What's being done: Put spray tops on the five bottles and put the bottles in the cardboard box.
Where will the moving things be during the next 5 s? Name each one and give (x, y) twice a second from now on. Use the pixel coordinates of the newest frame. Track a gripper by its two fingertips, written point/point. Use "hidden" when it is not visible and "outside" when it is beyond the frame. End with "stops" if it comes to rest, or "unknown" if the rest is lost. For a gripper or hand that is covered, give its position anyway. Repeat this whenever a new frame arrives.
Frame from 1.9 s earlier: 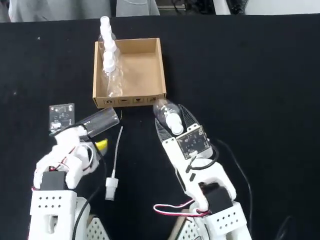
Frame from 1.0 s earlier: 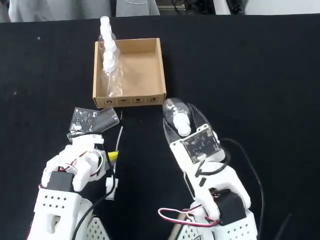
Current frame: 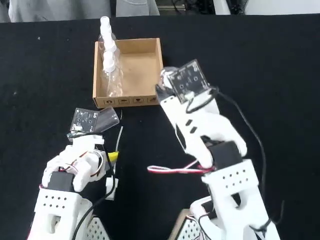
clear bottle with white spray top: (170, 81) (162, 67) (156, 59) (152, 53) (147, 47) (147, 46) (147, 47) (148, 47) (149, 48) stops
right gripper: (156, 86)/(179, 74) (150, 72)/(171, 63) (145, 62)/(165, 55) (141, 56)/(161, 50) (138, 50)/(156, 45) (138, 49)/(156, 44) (138, 51)/(156, 45) (138, 50)/(157, 45) (139, 54)/(159, 48) (139, 56)/(162, 50) (141, 60)/(164, 54)

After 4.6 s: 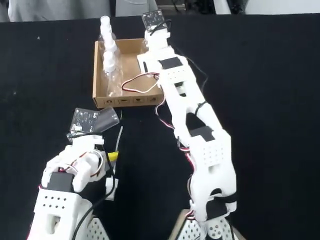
left gripper: (119, 153)/(94, 149) (119, 153)/(94, 149) (119, 153)/(94, 149) (116, 152)/(91, 148) (110, 150)/(84, 148) (93, 141)/(67, 143) (84, 137)/(59, 142) (75, 133)/(50, 140) (69, 133)/(45, 142) (63, 133)/(39, 144) (55, 134)/(33, 146)
right gripper: (139, 56)/(162, 50) (142, 61)/(165, 55) (145, 66)/(168, 59) (146, 72)/(170, 65) (136, 90)/(160, 78) (124, 110)/(144, 92) (115, 125)/(127, 103) (106, 140)/(110, 114) (101, 141)/(104, 115) (96, 142)/(97, 115) (93, 142)/(92, 116)

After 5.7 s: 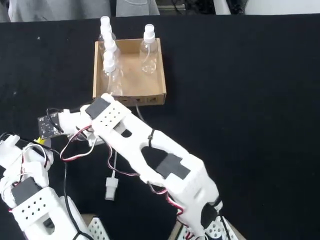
clear uncapped bottle: (95, 125) (96, 129) (98, 133) (99, 137) (99, 138) (99, 139) (101, 138) (106, 133) (107, 132) (110, 132) (116, 124)
white spray top with tube: (114, 171) (115, 171) (116, 171) (117, 172) (117, 172) (118, 172) (119, 172) stops
left gripper: (43, 136)/(22, 151) (43, 136)/(22, 151) (43, 135)/(22, 151) (43, 135)/(22, 151) (42, 136)/(22, 151) (42, 136)/(21, 151) (42, 135)/(21, 150) (44, 131)/(22, 149) (43, 130)/(22, 148) stops
right gripper: (93, 142)/(90, 116) (94, 144)/(91, 120) (95, 147)/(91, 123) (96, 150)/(92, 127) (95, 151)/(91, 130) (95, 151)/(91, 132) (97, 150)/(93, 131) (101, 145)/(97, 125) (101, 145)/(97, 125) (104, 144)/(101, 125) (110, 134)/(112, 114)

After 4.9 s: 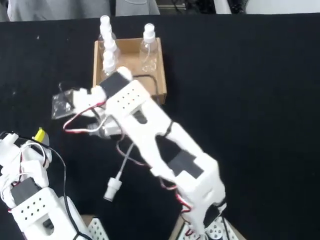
clear uncapped bottle: (116, 126) (118, 118) (137, 124) (151, 116) (162, 105) (169, 98) (171, 95) stops
white spray top with tube: (121, 173) (121, 173) (121, 173) (121, 173) (121, 173) (121, 173) (121, 173) (121, 173) (121, 173) (112, 173) (104, 173)
left gripper: (41, 128)/(21, 147) (42, 128)/(21, 147) (51, 126)/(28, 142) (75, 128)/(47, 139) (102, 143)/(70, 144) (123, 162)/(91, 156) (133, 169)/(105, 161) (134, 169)/(107, 161) (133, 173)/(113, 163) (114, 161)/(98, 156) (94, 149)/(83, 149)
right gripper: (110, 136)/(110, 116) (109, 125)/(118, 106) (126, 128)/(140, 112) (143, 124)/(161, 110) (153, 114)/(174, 103) (159, 108)/(181, 99) stops

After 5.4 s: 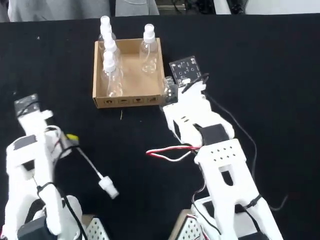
white spray top with tube: (98, 173) (93, 183) (89, 191) (89, 191) (89, 191) (89, 191) (89, 191) (89, 191) (87, 190) (87, 186) (86, 180)
left gripper: (78, 140)/(71, 143) (66, 158)/(59, 163) (58, 173)/(50, 179) (66, 173)/(57, 179) (76, 175)/(66, 180) (91, 189)/(79, 190) (101, 200)/(89, 199) (105, 201)/(98, 192) (108, 197)/(104, 190) (110, 189)/(107, 183) (113, 181)/(108, 174)

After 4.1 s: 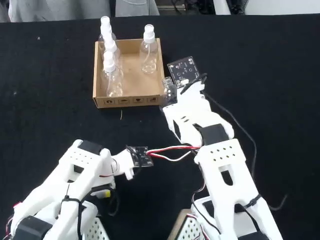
clear uncapped bottle: (170, 97) (170, 97) (170, 97) (170, 97) (170, 97) (170, 97) (169, 98) (165, 101) (161, 105) (154, 113) (148, 120)
white spray top with tube: (87, 190) (87, 184) (86, 179) hidden hidden (108, 129) (112, 103) (100, 97) (88, 91) (73, 84) (65, 79)
left gripper: (109, 196)/(106, 190) (111, 188)/(107, 181) (113, 179)/(108, 172) (117, 165)/(110, 159) (122, 136)/(113, 132) (126, 110)/(113, 107) (123, 88)/(107, 87) (107, 78)/(90, 81) (91, 69)/(72, 75) (72, 62)/(53, 71) (62, 57)/(43, 68)
right gripper: (160, 107)/(182, 99) (160, 107)/(182, 99) (160, 107)/(182, 99) (160, 107)/(182, 99) (160, 107)/(182, 99) (160, 107)/(182, 99) (159, 108)/(182, 99) (155, 110)/(177, 100) (150, 113)/(172, 102) (144, 121)/(165, 106) (137, 128)/(157, 110)

